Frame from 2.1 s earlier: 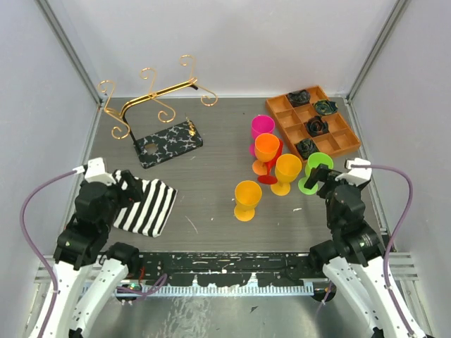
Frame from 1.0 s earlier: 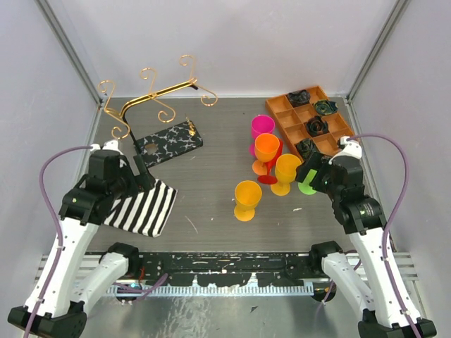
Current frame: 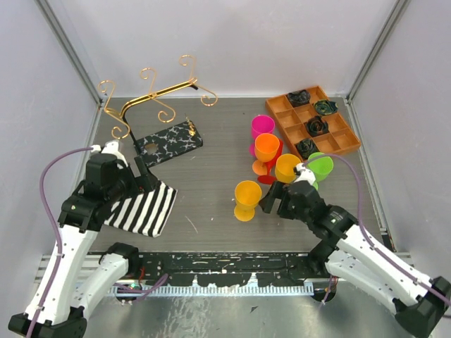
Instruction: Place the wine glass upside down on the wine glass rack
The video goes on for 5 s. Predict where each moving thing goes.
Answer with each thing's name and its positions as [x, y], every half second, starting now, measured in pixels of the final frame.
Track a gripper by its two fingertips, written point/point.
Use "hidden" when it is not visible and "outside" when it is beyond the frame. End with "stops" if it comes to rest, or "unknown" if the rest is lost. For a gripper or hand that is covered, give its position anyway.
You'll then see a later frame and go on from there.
yellow plastic wine glass: [247, 199] [245, 199] [242, 197] [237, 193] [230, 189] [230, 189] [230, 189] [225, 185] [221, 183] [219, 180] [217, 178]
robot's right gripper: [261, 202]/[283, 207] [256, 209]/[274, 216] [248, 208]/[262, 215] [238, 207]/[252, 213] [230, 202]/[244, 201] [226, 206]/[240, 198] [221, 202]/[233, 193] [220, 196]/[227, 190] [220, 195]/[226, 190] [213, 191]/[222, 184] [211, 188]/[217, 183]

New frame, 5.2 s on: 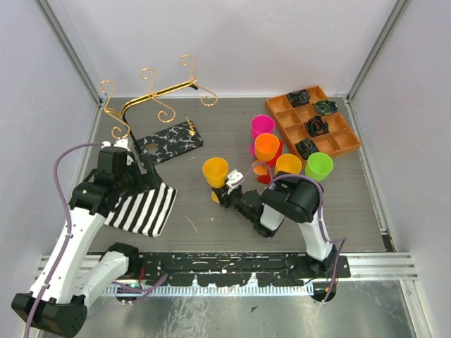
yellow plastic wine glass: [216, 177] [222, 172] [228, 167] [241, 162] [261, 153] [278, 143] [280, 138] [282, 142] [281, 146] [272, 151] [237, 152]
robot's left gripper: [137, 186]/[160, 179] [129, 185]/[153, 177] [124, 187]/[147, 180] [154, 188]/[174, 183] [204, 184]/[223, 185] [224, 171]/[235, 171] [238, 159]/[244, 158] [250, 158]/[252, 157] [248, 157]/[248, 157] [240, 157]/[240, 157] [200, 152]/[200, 152]
robot's right gripper: [212, 187]/[216, 184] [218, 187]/[221, 185] [218, 182]/[221, 180] [233, 181]/[235, 179] [248, 169]/[251, 168] [250, 154]/[252, 152] [248, 143]/[251, 140] [248, 143]/[251, 141] [247, 149]/[252, 144] [246, 164]/[259, 150] [243, 181]/[257, 170]

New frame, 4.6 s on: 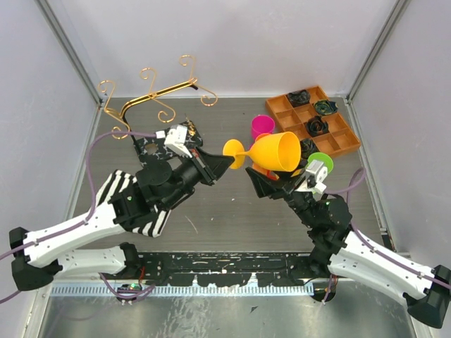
yellow plastic wine glass: [268, 152] [226, 152] [201, 163] [206, 176] [213, 182] [228, 193] [232, 211] [231, 214] [228, 212] [227, 211] [224, 211]
robot's left gripper: [232, 157]/[232, 157] [186, 154]/[186, 154] [161, 159]/[161, 159] [169, 166]/[169, 166] [181, 165]/[181, 165] [201, 169]/[201, 169] [206, 182]/[206, 182] [207, 184]/[207, 184] [203, 182]/[203, 182] [202, 181]/[202, 181] [200, 181]/[200, 181]
robot's right gripper: [246, 167]/[260, 154] [242, 186]/[256, 176] [237, 187]/[257, 180] [241, 200]/[265, 193] [265, 177]/[292, 169] [245, 190]/[266, 177] [227, 194]/[240, 184] [218, 195]/[227, 187] [210, 195]/[216, 191] [209, 195]/[214, 191] [204, 196]/[209, 192]

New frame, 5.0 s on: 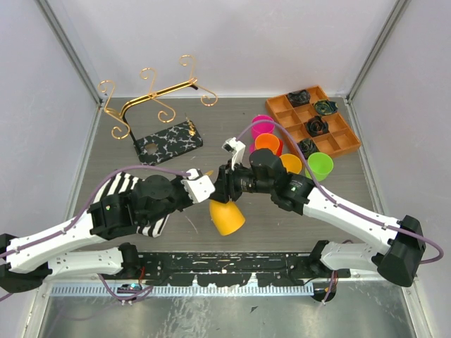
yellow plastic wine glass: [224, 211] [223, 211] [223, 211] [225, 210] [231, 206] [232, 199] [231, 193] [231, 192] [235, 195] [242, 198] [243, 198]
robot's left gripper: [200, 181]/[200, 181] [199, 180]/[199, 180] [194, 171]/[202, 181] [189, 166]/[200, 181] [174, 159]/[196, 175] [184, 157]/[207, 168] [181, 144]/[208, 153] [199, 157]/[223, 168] stops
robot's right gripper: [204, 196]/[209, 192] [205, 194]/[208, 191] [206, 192]/[209, 190] [214, 191]/[217, 189] [222, 194]/[225, 192] [223, 187]/[225, 184] [224, 186]/[226, 183] [224, 182]/[226, 179] [225, 184]/[227, 180] stops

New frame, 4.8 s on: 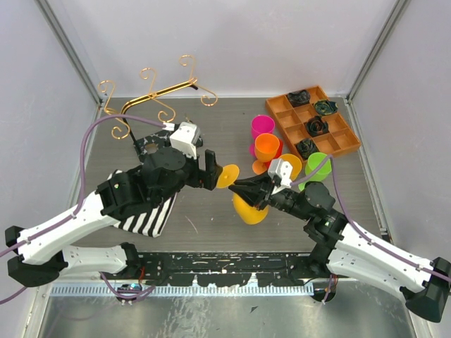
yellow plastic wine glass: [244, 199] [242, 197] [239, 196] [231, 190] [214, 175] [211, 152] [208, 143] [206, 134] [204, 126] [203, 121] [202, 118]
robot's left gripper: [196, 159]/[221, 167] [195, 156]/[220, 165] [155, 127]/[182, 130] [114, 119]/[140, 114] [104, 129]/[128, 121] [112, 131]/[135, 124] [115, 132]/[138, 124] [116, 132]/[138, 124] stops
robot's right gripper: [229, 185]/[231, 181] [228, 183]/[229, 180] [224, 182]/[226, 179] [215, 177]/[217, 174] [201, 161]/[203, 158] [201, 136]/[203, 134] [196, 123]/[198, 121] [197, 113]/[199, 112] [199, 112]/[201, 110] [198, 107]/[201, 105] [199, 103]/[202, 101]

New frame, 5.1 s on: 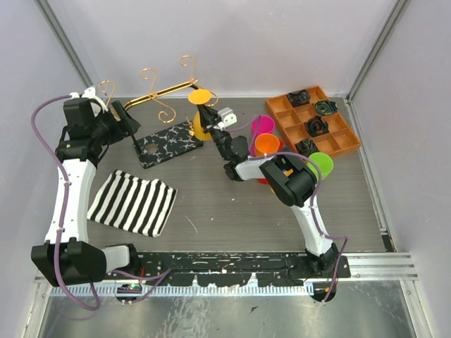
yellow plastic wine glass: [202, 117] [210, 112] [216, 113] [214, 117] stops
robot's left gripper: [120, 131]/[138, 123] [120, 131]/[137, 123] [120, 131]/[137, 123] [120, 131]/[137, 122] [120, 132]/[137, 123] [119, 132]/[136, 123] [117, 133]/[134, 124] [113, 132]/[135, 123] [117, 142]/[144, 141] [115, 171]/[141, 170] [119, 174]/[144, 172]
robot's right gripper: [200, 103]/[203, 102] [209, 98]/[212, 97] [214, 100]/[217, 99] [211, 106]/[214, 105] [206, 114]/[216, 109] [207, 118]/[221, 111] [207, 142]/[222, 133] [220, 175]/[237, 166] [236, 193]/[258, 186] [254, 191]/[278, 186] [271, 185]/[299, 184]

